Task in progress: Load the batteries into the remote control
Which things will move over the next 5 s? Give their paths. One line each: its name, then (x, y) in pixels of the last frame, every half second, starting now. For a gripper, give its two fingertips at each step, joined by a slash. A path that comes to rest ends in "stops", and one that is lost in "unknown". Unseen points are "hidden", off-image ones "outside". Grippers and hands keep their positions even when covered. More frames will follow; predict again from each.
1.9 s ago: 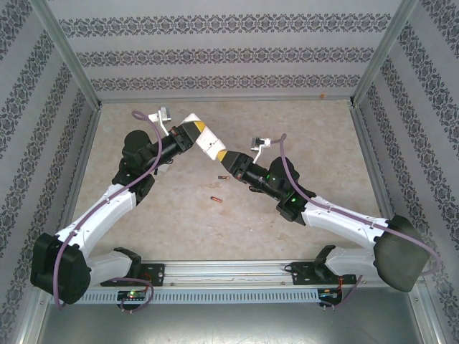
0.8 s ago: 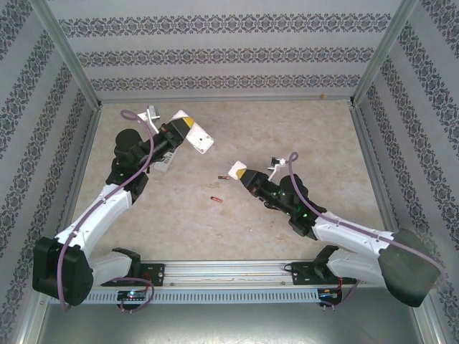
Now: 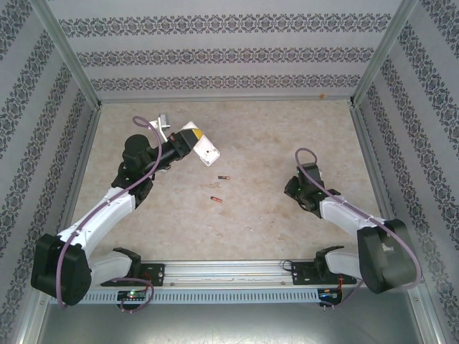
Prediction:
white remote control with label: (199, 143) (205, 146) (220, 147) (220, 146) (225, 173) (230, 200) (234, 221) stops
robot's left gripper: (200, 133)/(201, 132) (206, 137)/(207, 135) (223, 141)/(225, 140) (219, 139)/(224, 137) (176, 147)/(197, 147) (177, 157)/(199, 156) (179, 158)/(200, 157) (177, 161)/(199, 160) (172, 167)/(194, 164) (175, 167)/(197, 166) (186, 163)/(204, 165)
robot's right gripper: (290, 186)/(293, 188) (297, 176)/(308, 186) (220, 164)/(237, 149) (220, 162)/(228, 154) (239, 215)/(239, 204) (242, 230)/(242, 215) (224, 206)/(232, 189) (212, 196)/(223, 190) (206, 201)/(215, 195) (213, 204)/(218, 200) (225, 199)/(227, 198)

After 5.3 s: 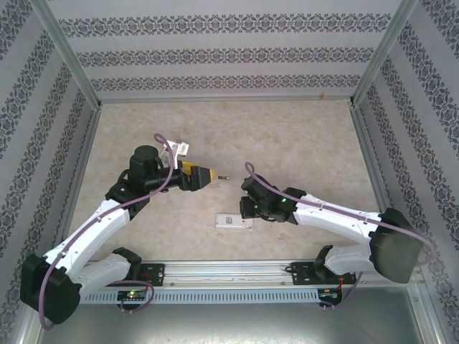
robot's left gripper: (201, 167)/(215, 173) (201, 190)/(216, 189) (201, 190)/(216, 190) (206, 204)/(222, 204) (211, 220)/(221, 220) (212, 224)/(221, 224) (210, 221)/(225, 221) (176, 191)/(196, 190) (171, 197)/(192, 196) stops
robot's right gripper: (243, 207)/(245, 207) (245, 222)/(247, 222) (244, 222)/(250, 222) (245, 222)/(251, 222) (246, 223)/(249, 223) (246, 222)/(247, 222) (245, 217)/(252, 217) (227, 182)/(237, 177) (219, 173)/(230, 169) (217, 165)/(227, 173) (220, 171)/(227, 179)

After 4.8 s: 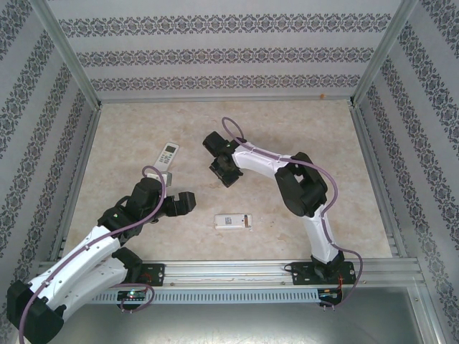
robot's left gripper: (171, 199)/(193, 198) (170, 199)/(192, 198) (172, 200)/(194, 199) (194, 208)/(212, 208) (196, 207)/(214, 206) (195, 206)/(214, 206) (200, 215)/(214, 215) (209, 224)/(219, 223) (213, 222)/(222, 222) (212, 221)/(221, 221) (209, 222)/(218, 221)
robot's right gripper: (219, 172)/(227, 182) (224, 172)/(227, 177) (229, 173)/(229, 174) (258, 201)/(259, 201) (249, 216)/(250, 216) (247, 218)/(252, 219) (247, 211)/(254, 212) (250, 215)/(253, 215) (250, 219)/(252, 219) (246, 214)/(250, 214) (247, 218)/(249, 218)

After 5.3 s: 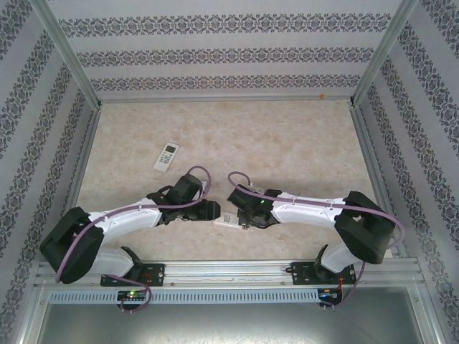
robot's left gripper: (210, 213)/(219, 213) (215, 214)/(222, 214) (216, 215)/(221, 214) (215, 214)/(220, 214) (215, 216)/(221, 215) (215, 216)/(221, 215) (215, 216)/(221, 215) (215, 215)/(221, 215) (203, 206)/(219, 208) (203, 202)/(222, 207) (208, 197)/(225, 207)
robot's right gripper: (246, 218)/(250, 218) (248, 219)/(249, 220) (248, 221)/(248, 221) (248, 222)/(249, 222) (252, 219)/(253, 219) (251, 222)/(251, 222) (248, 219)/(249, 219) (244, 220)/(245, 220) (278, 190)/(289, 194) (294, 196)/(303, 201) (287, 190)/(287, 190)

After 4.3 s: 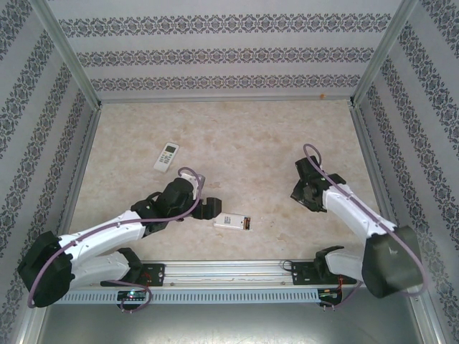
robot's left gripper: (201, 201)/(220, 204) (204, 200)/(223, 206) (223, 176)/(236, 201) (237, 169)/(244, 194) (240, 174)/(244, 189) (232, 172)/(235, 185) (228, 184)/(228, 197) (219, 164)/(228, 188) (181, 178)/(197, 177) (181, 188)/(196, 184) (182, 189)/(196, 185)
robot's right gripper: (298, 196)/(308, 202) (297, 198)/(297, 198) (250, 175)/(251, 175) (236, 186)/(236, 186) (235, 185)/(236, 185) (287, 174)/(295, 180) (283, 181)/(294, 189) (269, 168)/(285, 169) (230, 185)/(243, 168) (224, 197)/(235, 179) (229, 198)/(235, 186)

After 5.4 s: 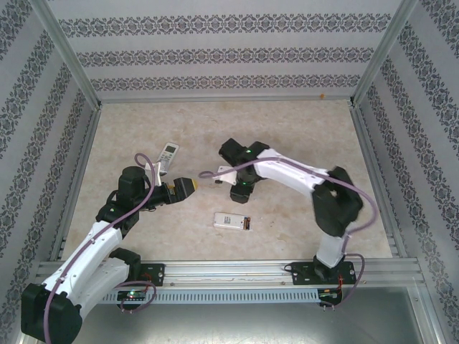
robot's left gripper: (182, 188)/(196, 185) (182, 187)/(196, 184) (183, 188)/(197, 185) (183, 188)/(197, 186) (183, 191)/(197, 188) (200, 203)/(215, 203) (203, 213)/(217, 214) (208, 220)/(220, 220) (208, 211)/(221, 213) (216, 213)/(228, 214) (176, 185)/(192, 178)
robot's right gripper: (239, 198)/(243, 187) (252, 220)/(254, 207) (245, 226)/(248, 213) (244, 231)/(247, 217) (239, 227)/(244, 210) (250, 218)/(262, 217) (246, 226)/(256, 226) (243, 230)/(252, 230) (246, 225)/(255, 226) (246, 224)/(255, 225) (227, 219)/(246, 204)

